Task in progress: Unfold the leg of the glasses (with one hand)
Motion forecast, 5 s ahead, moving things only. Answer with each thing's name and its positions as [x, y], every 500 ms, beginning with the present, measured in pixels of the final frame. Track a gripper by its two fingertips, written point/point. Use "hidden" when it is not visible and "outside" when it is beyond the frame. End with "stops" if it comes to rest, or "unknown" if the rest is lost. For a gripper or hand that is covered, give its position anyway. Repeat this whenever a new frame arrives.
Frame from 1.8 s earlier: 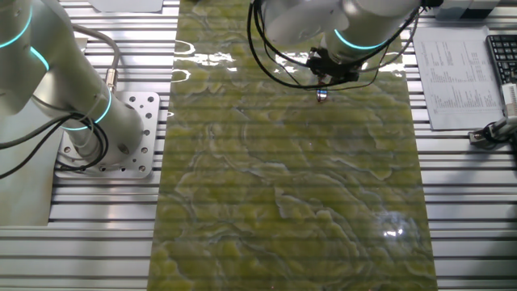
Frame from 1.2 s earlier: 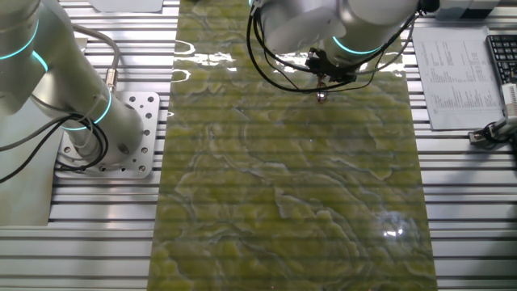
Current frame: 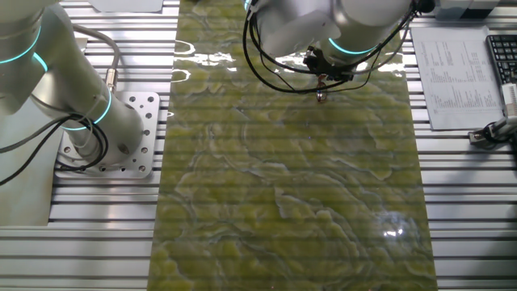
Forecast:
brown-framed glasses: [322, 81] [322, 81] [322, 81] [322, 80] [321, 79] [322, 78] [324, 77] [325, 76] [326, 74] [326, 72] [326, 69]
gripper: [318, 76]/[325, 79] [317, 74]/[324, 77] [316, 74]/[323, 76] [316, 73]/[323, 76] [319, 74]/[320, 75] [322, 74]/[323, 74] [324, 71]/[324, 71] [327, 67]/[327, 67] [329, 65]/[329, 65] [329, 60]/[330, 60] [331, 59]/[332, 59]

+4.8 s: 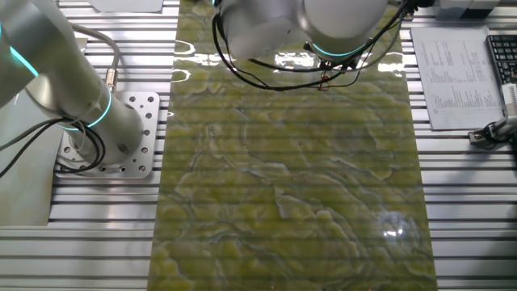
brown-framed glasses: [326, 70] [326, 69] [327, 78] [327, 86] [327, 86] [327, 86] [327, 86] [327, 86] [328, 84] [331, 86] [333, 86]
gripper: [329, 60]/[329, 60] [331, 58]/[331, 58] [331, 57]/[331, 58] [329, 56]/[334, 59] [333, 52]/[341, 55] [337, 63]/[345, 65] [335, 66]/[343, 67] [327, 67]/[335, 69] [326, 64]/[334, 65] [334, 66]/[335, 66] [338, 66]/[339, 66]

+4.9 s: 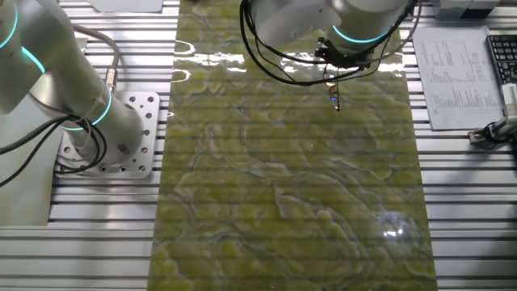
brown-framed glasses: [333, 86] [336, 85] [339, 84] [342, 82] [344, 81] [347, 79] [349, 77] [349, 76] [351, 73] [353, 81] [354, 87]
gripper: [338, 66]/[339, 66] [343, 61]/[343, 61] [345, 60]/[346, 61] [347, 57]/[347, 57] [348, 52]/[349, 52] [351, 49]/[352, 50] [353, 48]/[353, 48] [352, 47]/[353, 48] [353, 48]/[354, 48] [349, 48]/[357, 51] [350, 44]/[358, 48]

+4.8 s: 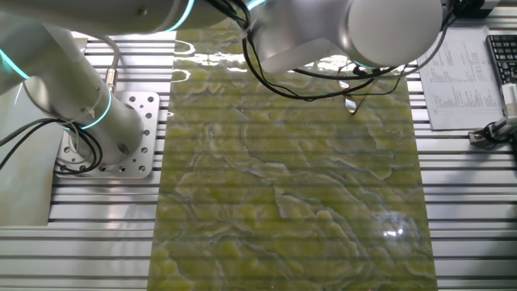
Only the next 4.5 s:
gripper: [349, 47]/[357, 50] [350, 36]/[358, 40] [354, 30]/[354, 30] [356, 35]/[356, 35] [354, 55]/[354, 55] [352, 62]/[352, 62] stops

